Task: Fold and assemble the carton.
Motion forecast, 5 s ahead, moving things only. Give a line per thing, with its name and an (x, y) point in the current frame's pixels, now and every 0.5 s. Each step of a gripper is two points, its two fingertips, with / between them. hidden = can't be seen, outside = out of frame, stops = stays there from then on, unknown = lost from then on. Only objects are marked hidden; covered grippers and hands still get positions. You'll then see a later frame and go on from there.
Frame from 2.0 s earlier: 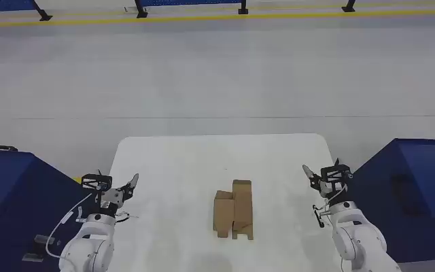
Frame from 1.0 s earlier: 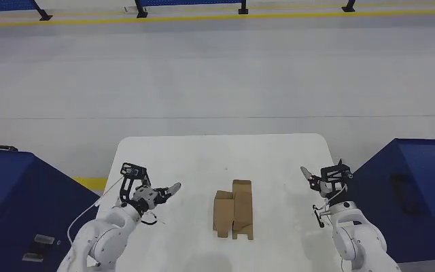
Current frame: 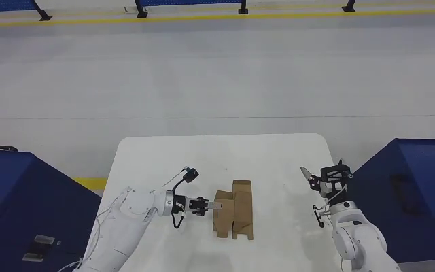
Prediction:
brown cardboard carton: (235, 211) (235, 211) (239, 211) (242, 197) (234, 193) (232, 192) (232, 192) (232, 192) (234, 194) (238, 199) (241, 198)
robot's left gripper: (208, 207)/(222, 206) (214, 213)/(233, 212) (224, 213)/(234, 211) (231, 200)/(231, 200) (217, 200)/(217, 200) (217, 200)/(217, 200) (217, 200)/(217, 200) (217, 200)/(217, 200) (218, 200)/(219, 200) (222, 207)/(222, 207) (223, 208)/(223, 208)
robot's right gripper: (298, 169)/(340, 161) (298, 169)/(340, 161) (298, 169)/(340, 161) (303, 165)/(345, 158) (287, 197)/(308, 186) (288, 195)/(310, 184) (288, 195)/(310, 184) (288, 195)/(310, 184) (286, 195)/(306, 184) (268, 191)/(268, 194) (247, 203)/(247, 202)

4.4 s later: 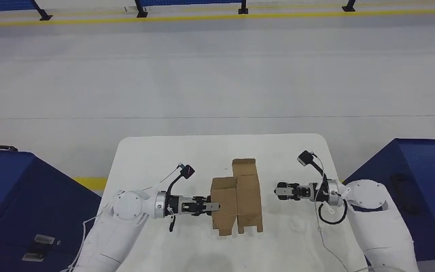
brown cardboard carton: (238, 199) (241, 198) (243, 197) (247, 191) (251, 170) (239, 162) (255, 131) (246, 141) (237, 152) (250, 141) (286, 144)
robot's left gripper: (221, 206)/(221, 206) (223, 208)/(223, 208) (223, 210)/(223, 210) (196, 196)/(190, 198) stops
robot's right gripper: (275, 192)/(276, 191) (248, 203)/(249, 203) (244, 202)/(244, 202) (250, 196)/(250, 196) (253, 169)/(253, 169) (237, 180)/(236, 180) (243, 139)/(243, 139) (221, 146)/(222, 147) (254, 130)/(253, 131) (252, 139)/(252, 140) (297, 149)/(296, 149)

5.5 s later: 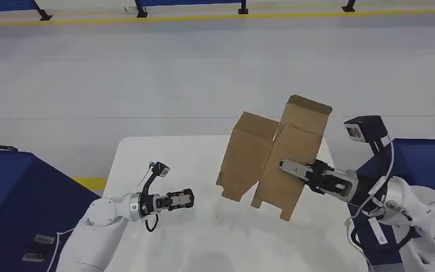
brown cardboard carton: (273, 157) (282, 143) (290, 128) (299, 114) (216, 190) (228, 177) (299, 137) (268, 131) (292, 170) (274, 141) (272, 155)
robot's right gripper: (279, 163)/(279, 162) (345, 97)/(346, 96) (335, 95)/(336, 94) (306, 114)/(306, 113) (220, 188)/(220, 188) (237, 167)/(237, 166) (281, 147)/(281, 145) (270, 143)/(270, 142) (291, 172)/(291, 173) (269, 151)/(269, 152) (262, 194)/(261, 194)

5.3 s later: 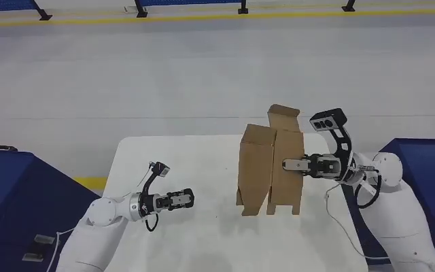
brown cardboard carton: (271, 163) (260, 170) (237, 190) (230, 193) (230, 199) (231, 205) (235, 200) (239, 164) (240, 174) (240, 183) (238, 188)
robot's left gripper: (196, 196)/(189, 199) (189, 179)/(172, 175) (206, 187)/(195, 183) (209, 191)/(209, 191) (203, 197)/(203, 197) (207, 208)/(206, 208) (210, 210)/(210, 210) (207, 202)/(194, 202) (203, 178)/(211, 209) (230, 205)/(231, 245) (240, 210)/(240, 249)
robot's right gripper: (281, 165)/(281, 165) (268, 170)/(267, 170) (243, 189)/(243, 189) (236, 190)/(236, 190) (241, 177)/(239, 179) (257, 158)/(246, 174) (239, 171)/(238, 172) (252, 144)/(252, 144) (246, 151)/(246, 151) (242, 154)/(242, 154) (228, 175)/(228, 175)

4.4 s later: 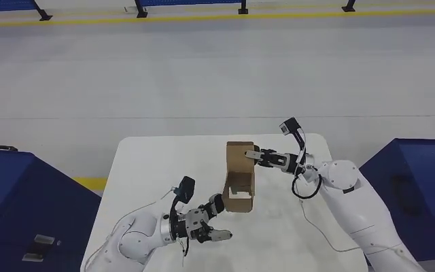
brown cardboard carton: (240, 182) (238, 187) (238, 190) (243, 178) (251, 163) (272, 157) (258, 163) (255, 166) (253, 168) (251, 171) (251, 172)
robot's left gripper: (227, 201)/(230, 240) (239, 210)/(239, 249) (239, 206)/(243, 242) (232, 207)/(232, 244) (203, 175)/(213, 211) (198, 168)/(223, 217) (214, 177)/(242, 209) (214, 171)/(246, 197) (222, 171)/(248, 190) (233, 170)/(248, 183) (233, 172)/(243, 180)
robot's right gripper: (244, 153)/(244, 153) (229, 172)/(229, 172) (227, 179)/(227, 179) (247, 149)/(247, 149) (260, 133)/(259, 134) (266, 127)/(266, 127) (253, 136)/(253, 137) (252, 137)/(252, 137) (247, 141)/(247, 142) (244, 145)/(244, 145) (242, 146)/(242, 147)

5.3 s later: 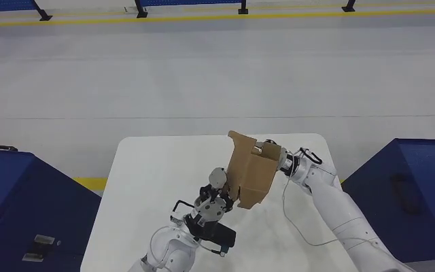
brown cardboard carton: (252, 171) (249, 167) (245, 170) (234, 164) (233, 175) (236, 185) (243, 192) (246, 194) (246, 191) (248, 192) (250, 197)
robot's left gripper: (224, 169)/(247, 185) (221, 169)/(247, 185) (234, 174)/(234, 175) (224, 167)/(225, 167) (223, 170)/(224, 170) (226, 176)/(227, 176) (228, 178)/(228, 178) (231, 177)/(231, 177) (230, 176)/(230, 176) (230, 178)/(230, 178) (235, 184)/(235, 183)
robot's right gripper: (245, 142)/(245, 143) (244, 139)/(244, 140) (240, 143)/(238, 146) (273, 122)/(251, 158) (309, 116)/(283, 139) (298, 134)/(273, 150) (303, 159)/(275, 168) (298, 167)/(270, 177) (312, 165)/(278, 179) (319, 183)/(279, 186) (291, 188)/(268, 192)

